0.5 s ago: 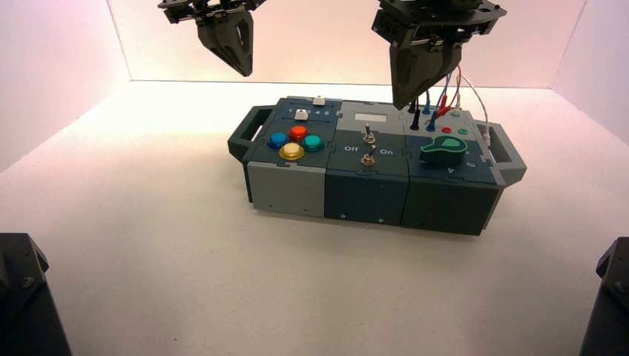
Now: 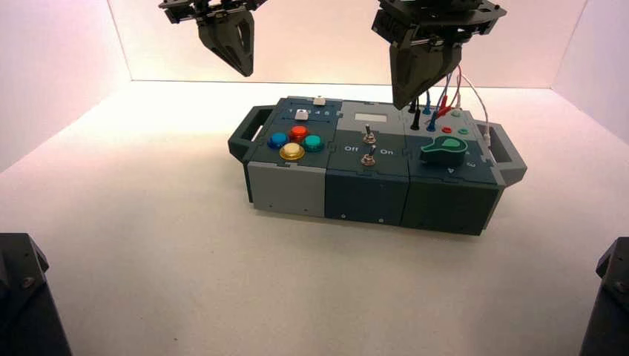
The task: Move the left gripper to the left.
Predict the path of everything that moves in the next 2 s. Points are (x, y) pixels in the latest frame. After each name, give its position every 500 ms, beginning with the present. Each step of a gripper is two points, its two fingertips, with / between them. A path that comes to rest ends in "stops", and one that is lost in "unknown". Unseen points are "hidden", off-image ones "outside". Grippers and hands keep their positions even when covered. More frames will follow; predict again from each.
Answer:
robot's left gripper: (248, 66)/(248, 66) (247, 66)/(247, 66) (223, 71)/(223, 71) (172, 56)/(172, 56) (125, 32)/(125, 32)

